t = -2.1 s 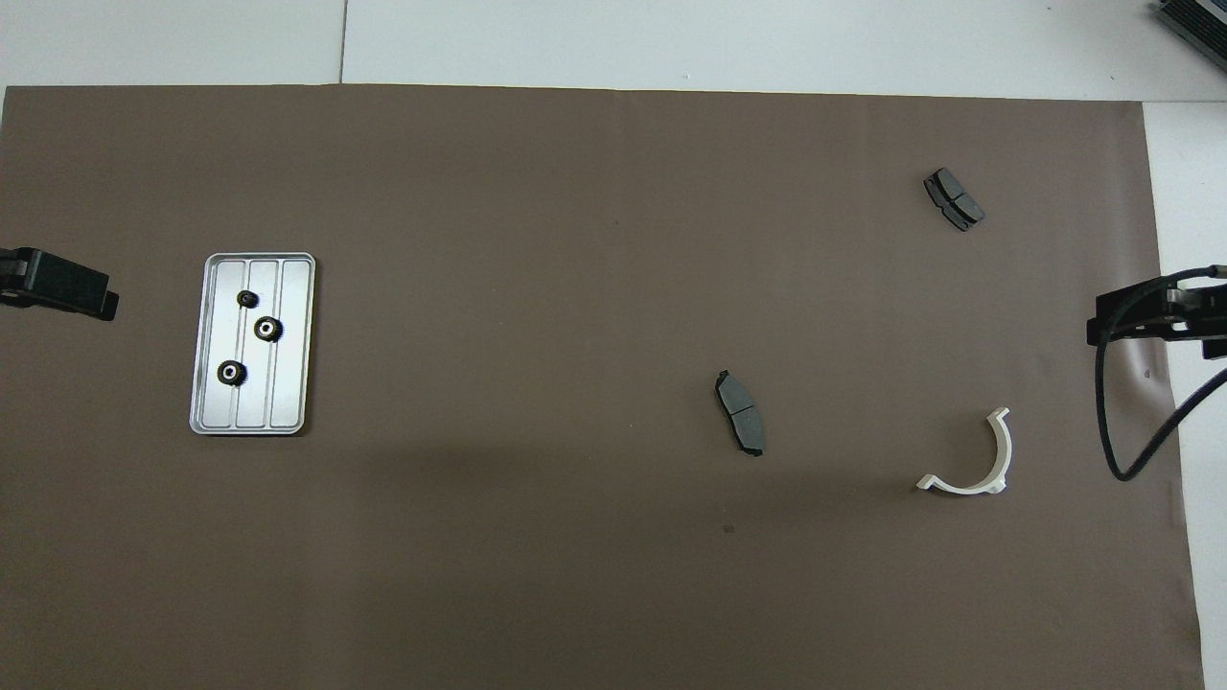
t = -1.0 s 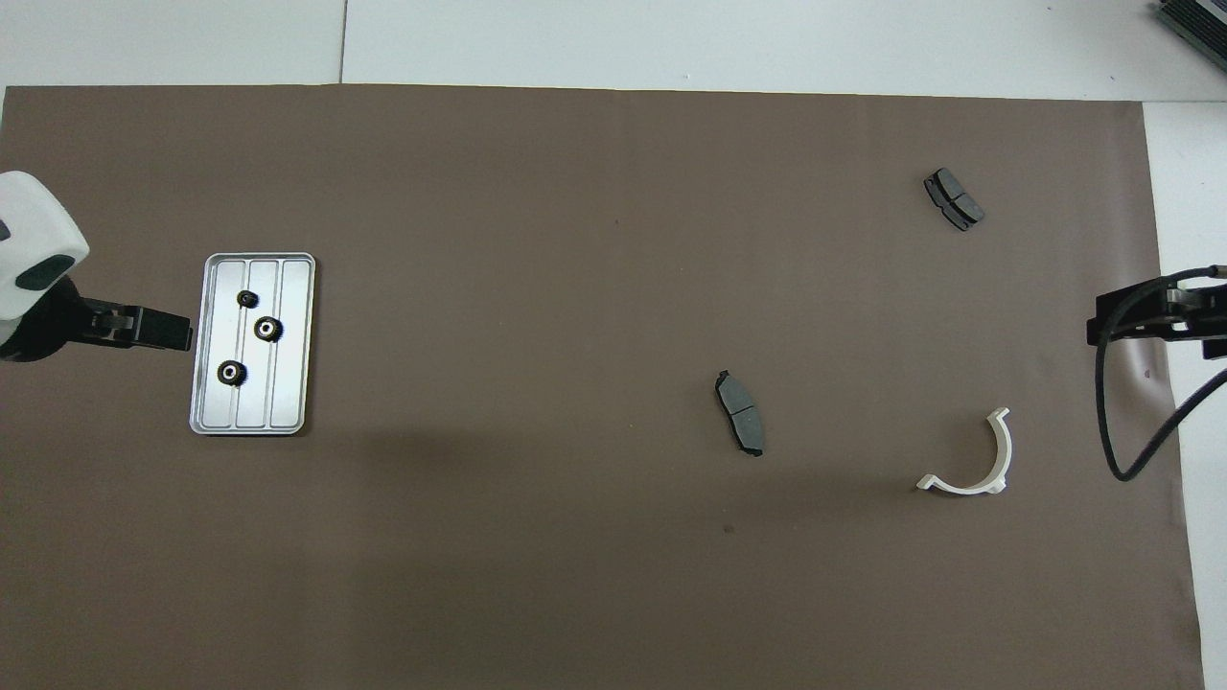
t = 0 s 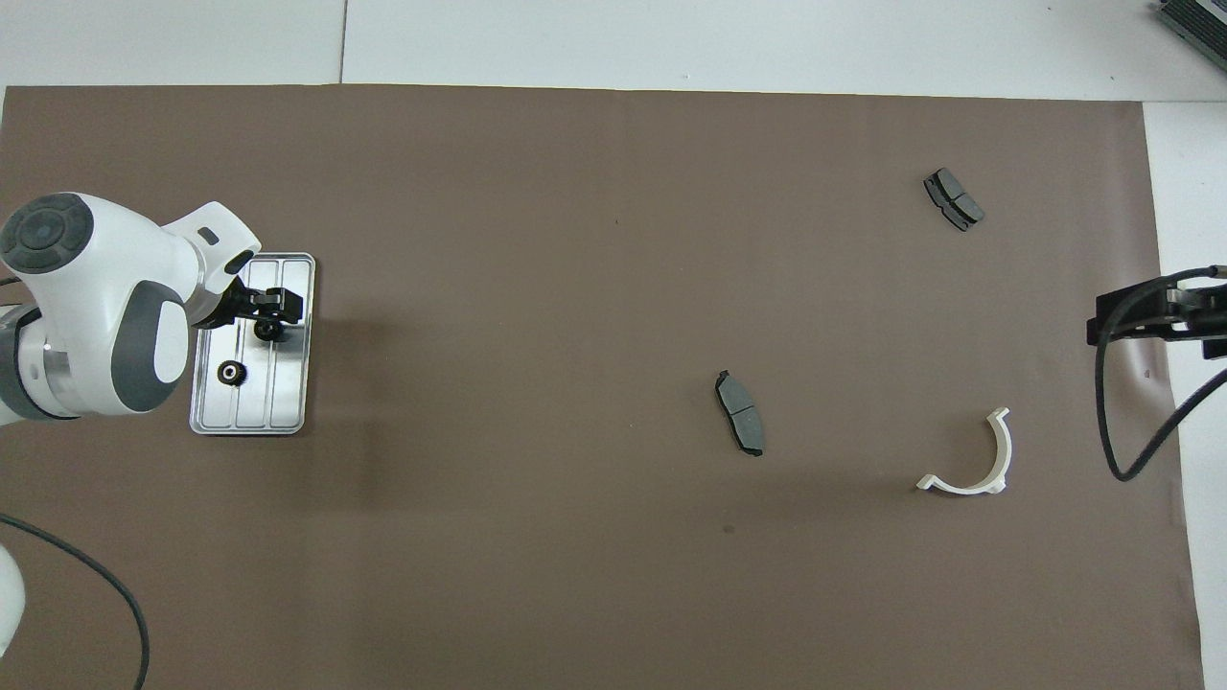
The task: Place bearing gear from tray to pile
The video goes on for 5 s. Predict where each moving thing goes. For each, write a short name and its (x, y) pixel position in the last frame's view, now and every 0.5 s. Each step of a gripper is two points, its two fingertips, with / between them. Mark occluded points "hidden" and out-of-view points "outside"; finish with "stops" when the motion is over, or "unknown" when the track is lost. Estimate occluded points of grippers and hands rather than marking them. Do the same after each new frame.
black bearing gear: (268, 330) (268, 330) (268, 330) (268, 330) (274, 329) (448, 315) (541, 333) hidden (596, 358) (596, 358) hidden
robot's left gripper: (284, 312)/(227, 314) (273, 325)/(224, 331) (274, 326)/(237, 332) (268, 330)/(242, 335) (308, 307)/(280, 313) (490, 335)/(464, 344) (594, 353)/(569, 360) (623, 346)/(572, 360) (478, 262)/(408, 287) (287, 264)/(215, 278) (264, 288)/(216, 299)
robot's right gripper: (1207, 344)/(1098, 331) (1207, 344)/(1098, 331) (1207, 323)/(1098, 311) (1187, 320)/(1081, 312) (1080, 282)/(985, 281) (934, 256)/(854, 252) (887, 267)/(814, 264) (874, 276)/(802, 274) (810, 287)/(739, 282) (683, 330)/(615, 323) (634, 353)/(569, 350)

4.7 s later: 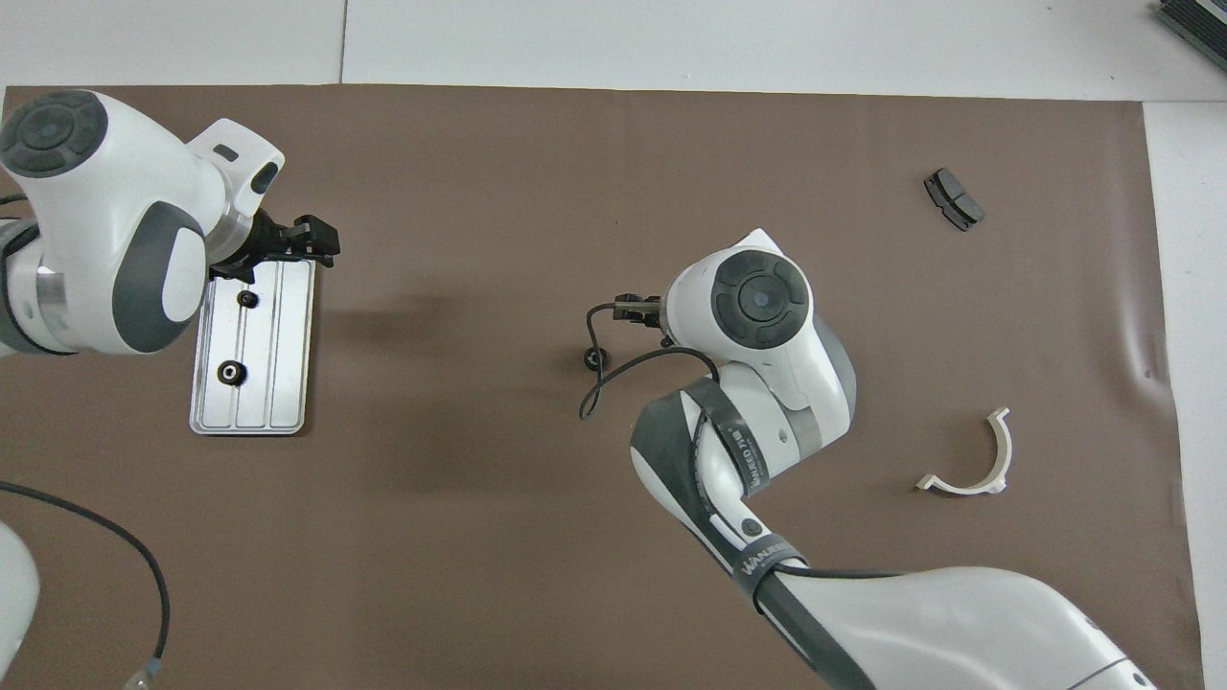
small black bearing gear: (247, 299) (247, 299) (247, 299) (247, 299) (247, 299) (247, 299) (256, 289) (293, 267) (513, 307) hidden hidden
robot's left gripper: (263, 274)/(195, 288) (259, 290)/(214, 300) (255, 286)/(220, 295) (255, 287)/(226, 294) (251, 289)/(228, 294) (246, 289)/(229, 293) (266, 269)/(248, 273) (438, 281)/(421, 287) (589, 339)/(572, 345) (653, 367)/(635, 371) (676, 364)/(623, 377)
robot's right gripper: (654, 342)/(587, 338) (630, 356)/(566, 354) (619, 356)/(579, 355) (605, 359)/(580, 359) (632, 338)/(606, 336) (828, 257)/(800, 255) (953, 279)/(927, 278) (956, 291)/(931, 291) (970, 287)/(913, 286) (931, 272)/(862, 268) (906, 272)/(836, 265)

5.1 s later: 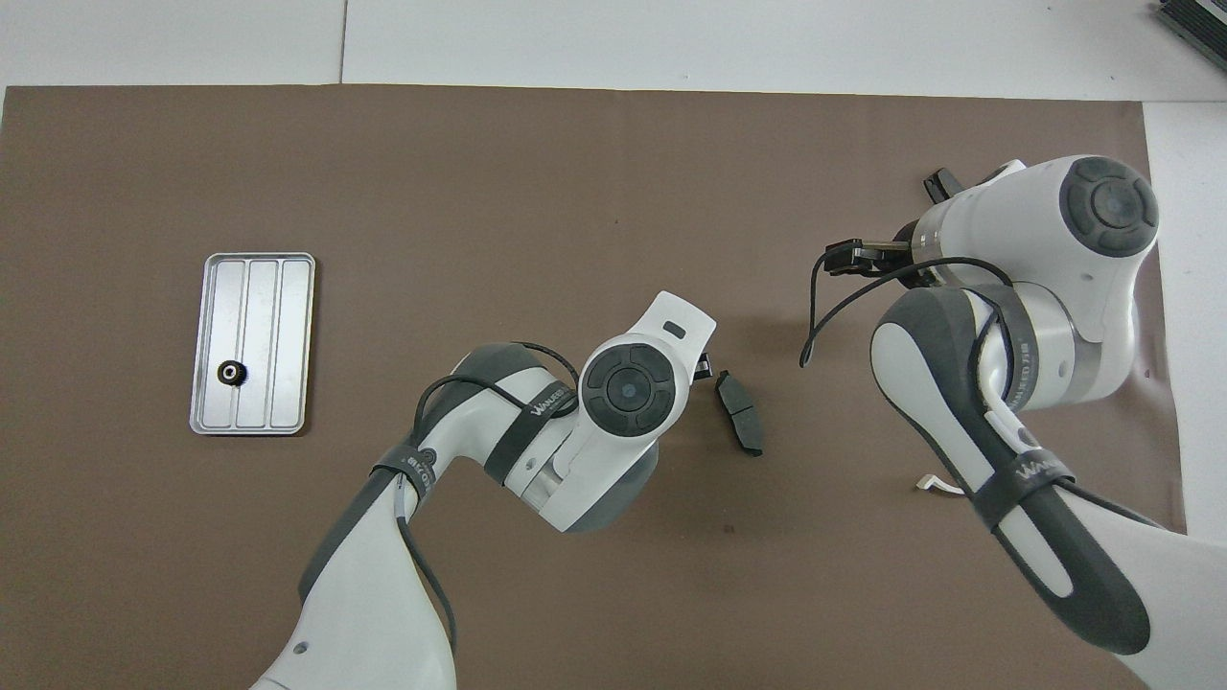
small black bearing gear: hidden (652, 387) hidden hidden hidden hidden hidden hidden hidden hidden (846, 234)
black bearing gear: (232, 372) hidden (232, 372) (232, 372) (232, 372) (232, 372) (232, 372) (232, 372) (243, 354) (398, 316) (593, 359)
robot's left gripper: (669, 358)/(606, 375) (425, 265)/(359, 287) (281, 314)/(217, 327) (256, 363)/(197, 379) (247, 373)/(196, 388) (241, 359)/(198, 372) (239, 360)/(203, 370) (236, 364)/(211, 371) (240, 343)/(214, 350) (400, 314)/(375, 326) (580, 366)/(554, 376)
robot's right gripper: (900, 273)/(829, 266) (779, 314)/(707, 309) (686, 370)/(617, 369) (672, 386)/(620, 387) (673, 389)/(629, 390) (658, 389)/(641, 389) (675, 365)/(659, 364) (824, 265)/(807, 262) (855, 232)/(839, 229) (861, 238)/(842, 233) (893, 237)/(829, 222)

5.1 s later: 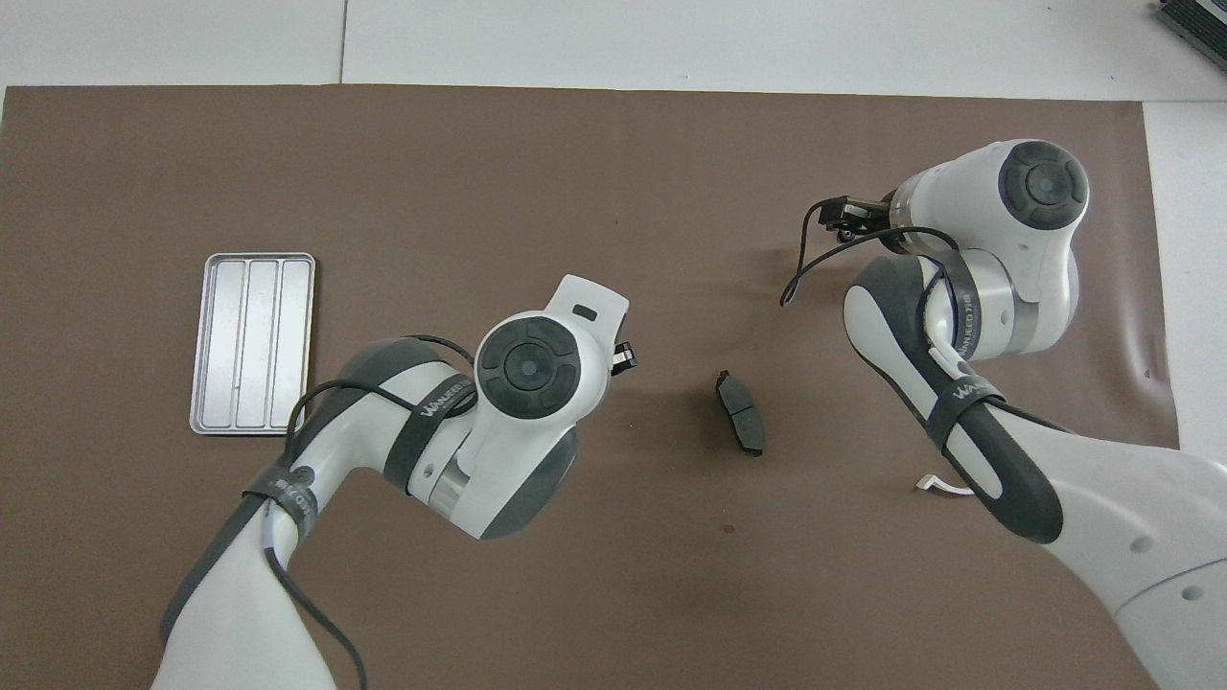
black bearing gear: (615, 364) hidden hidden (640, 358) (640, 358) hidden hidden hidden hidden hidden hidden
robot's left gripper: (597, 367)/(572, 377) (647, 347)/(623, 356) (662, 346)/(609, 365) (462, 240)/(402, 264) (254, 257)/(182, 270) (154, 287)/(66, 299) (158, 253)/(52, 269) (164, 269)/(64, 284) (159, 302)/(55, 313) (149, 310)/(42, 321) (147, 310)/(40, 322)
robot's right gripper: (897, 237)/(833, 221) (929, 242)/(856, 224) (903, 254)/(830, 240) (802, 305)/(730, 301) (694, 346)/(625, 345) (664, 364)/(599, 365) (660, 362)/(609, 364) (648, 360)/(624, 361) (699, 326)/(674, 325) (875, 287)/(848, 288) (916, 322)/(891, 325)

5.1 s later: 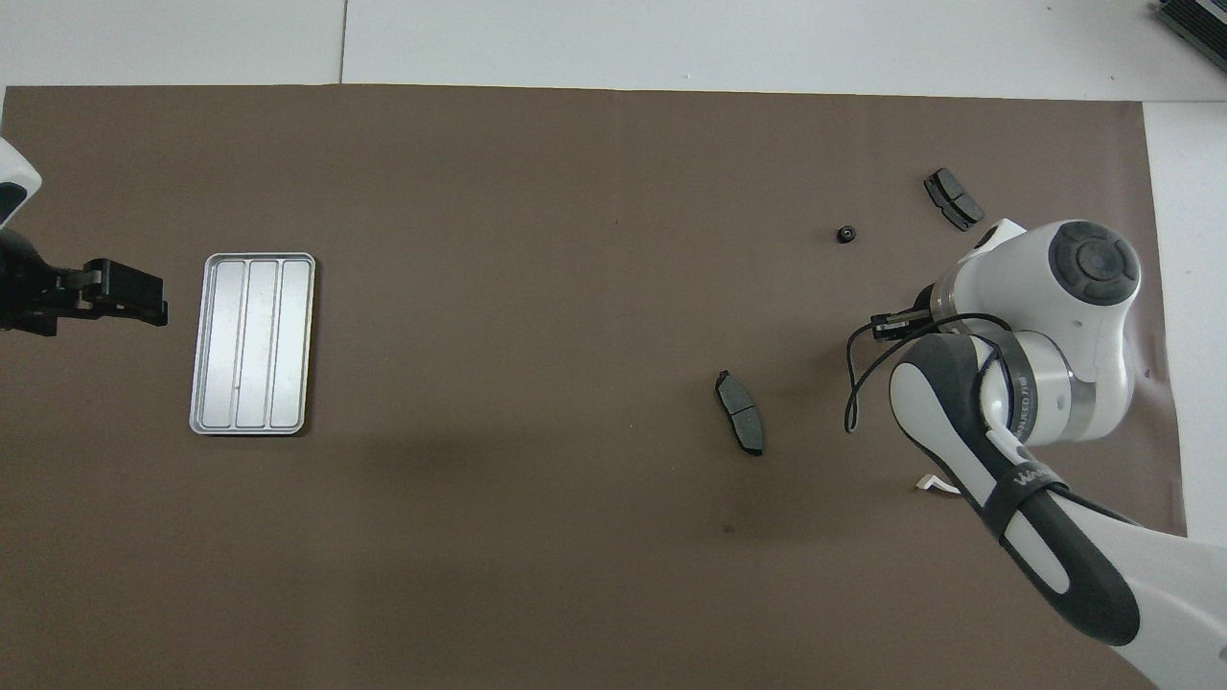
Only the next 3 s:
robot's right gripper: (908, 327)/(883, 331) (906, 341)/(866, 345) (939, 299)/(871, 299) (1024, 280)/(945, 273) (1147, 312)/(1051, 295) (1220, 341)/(1111, 327) (1211, 351)/(1102, 339)

